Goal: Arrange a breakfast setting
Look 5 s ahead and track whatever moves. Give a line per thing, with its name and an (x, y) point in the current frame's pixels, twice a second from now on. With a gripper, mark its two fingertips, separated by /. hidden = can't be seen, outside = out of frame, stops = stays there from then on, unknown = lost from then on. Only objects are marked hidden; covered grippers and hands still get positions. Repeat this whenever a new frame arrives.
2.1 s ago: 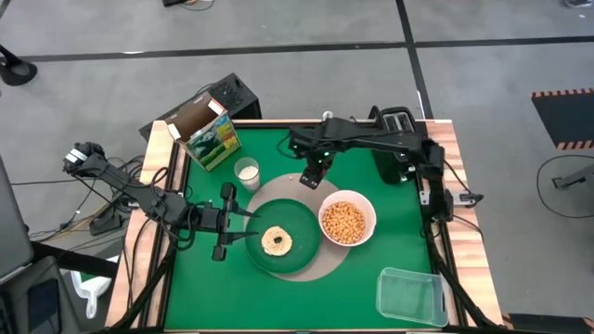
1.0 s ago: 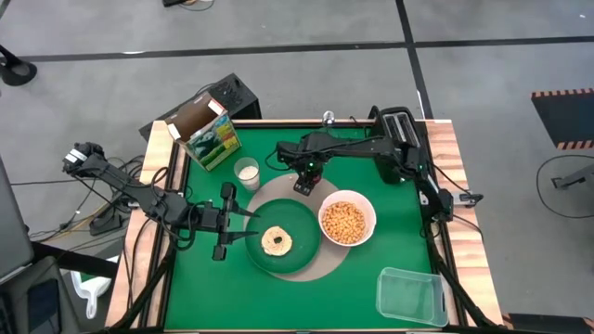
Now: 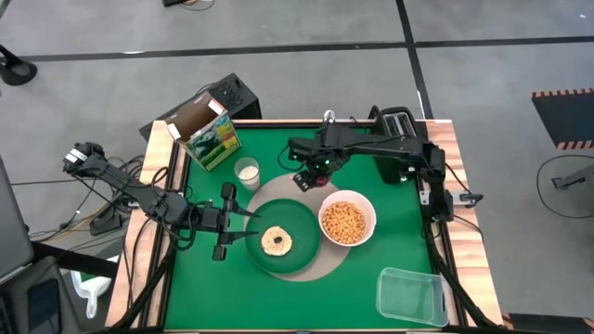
red apple: (321, 178) (312, 184) (309, 187) stops
robot's left gripper: (261, 218)/(259, 232) (261, 219)/(259, 232) (261, 219)/(259, 233) (261, 219)/(259, 233) (261, 219)/(259, 233) (261, 219)/(259, 233) (261, 219)/(259, 233) (262, 219)/(260, 232) (275, 211)/(275, 223) stops
robot's right gripper: (310, 182)/(326, 172) (303, 189)/(318, 180) (300, 193)/(315, 183) (299, 194)/(315, 183) (301, 194)/(317, 182) (299, 187)/(315, 175) (316, 174)/(331, 157) (322, 170)/(335, 154) (329, 155)/(344, 143) (333, 131)/(349, 122) (325, 130)/(338, 120)

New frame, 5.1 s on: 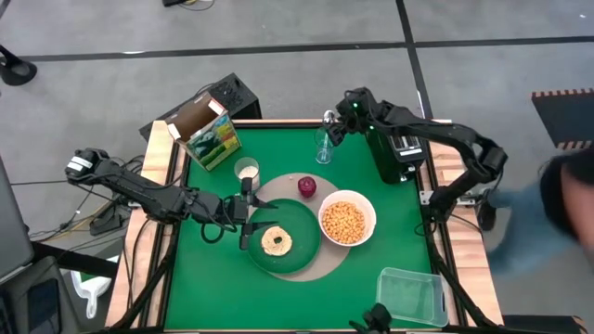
spoon with pale green handle: (326, 135) (325, 135) (324, 135) (322, 135) (321, 135) (319, 135) hidden hidden hidden (324, 146) (331, 139)
robot's right gripper: (324, 129)/(337, 119) (322, 128)/(332, 119) (320, 129)/(329, 120) (317, 129)/(324, 118) (314, 131)/(320, 120) (310, 131)/(318, 119) (305, 140)/(311, 127) (305, 143)/(311, 129) (308, 139)/(310, 133) (311, 136)/(312, 133) (322, 125)/(323, 122)

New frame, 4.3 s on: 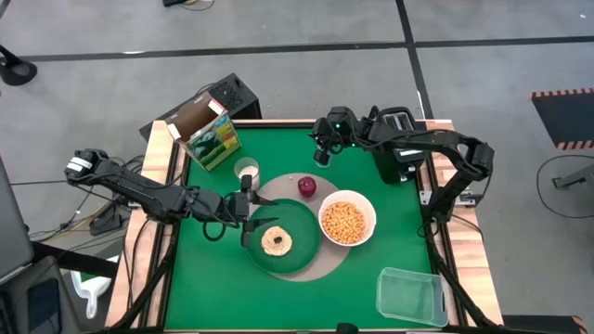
spoon with pale green handle: (321, 149) (328, 142) (335, 134) (327, 154) (317, 180) (307, 201) (301, 199) (300, 199) (299, 200) (297, 202) (294, 207)
robot's left gripper: (279, 205)/(279, 217) (279, 205)/(279, 217) (279, 205)/(279, 217) (278, 202)/(279, 213) (278, 198)/(280, 211) (274, 198)/(280, 216) (285, 202)/(295, 213) (292, 200)/(300, 206) stops
robot's right gripper: (309, 137)/(310, 133) (316, 130)/(317, 128) (333, 116)/(334, 113) (329, 153)/(329, 149) (312, 200)/(312, 196) (305, 193)/(305, 189) (306, 187)/(307, 183) (306, 185)/(308, 182) (307, 183)/(308, 180) (305, 188)/(307, 183) (306, 196)/(311, 181)

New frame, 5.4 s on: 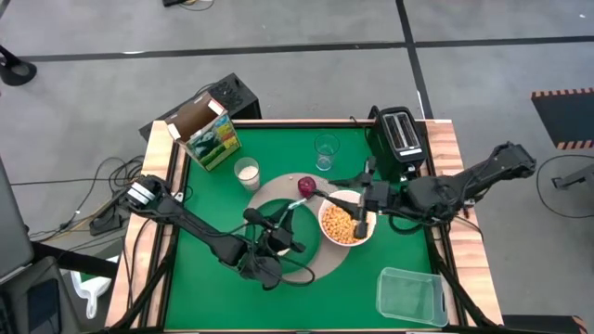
spoon with pale green handle: (291, 209) (281, 201) (251, 214) (240, 218) (239, 223) (242, 229) stops
robot's left gripper: (290, 203)/(292, 205) (272, 211)/(274, 213) (233, 235)/(235, 237) (223, 241)/(226, 242) (232, 249)/(235, 250) (237, 249)/(240, 250) (237, 247)/(245, 248) (240, 251)/(248, 253) (233, 252)/(241, 255) (253, 237)/(255, 247) (272, 228)/(272, 232)
robot's right gripper: (327, 197)/(330, 181) (340, 224)/(340, 208) (341, 235)/(341, 220) (346, 243)/(345, 228) (344, 240)/(344, 225) (348, 240)/(348, 225) (348, 239)/(348, 225) (348, 239)/(348, 224) (348, 239)/(348, 224) (345, 232)/(345, 218) (348, 232)/(347, 223)

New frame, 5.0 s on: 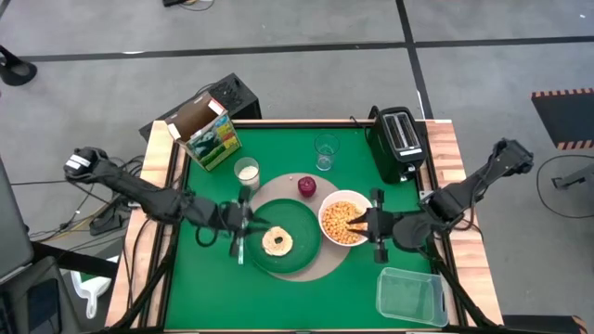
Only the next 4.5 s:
robot's left gripper: (272, 228)/(272, 232) (267, 205)/(267, 205) (266, 207)/(266, 207) (242, 198)/(242, 198) (231, 195)/(231, 195) stops
robot's right gripper: (348, 232)/(347, 223) (366, 218)/(365, 217) (377, 203)/(376, 201) (378, 201)/(377, 200) (373, 202)/(372, 200) stops

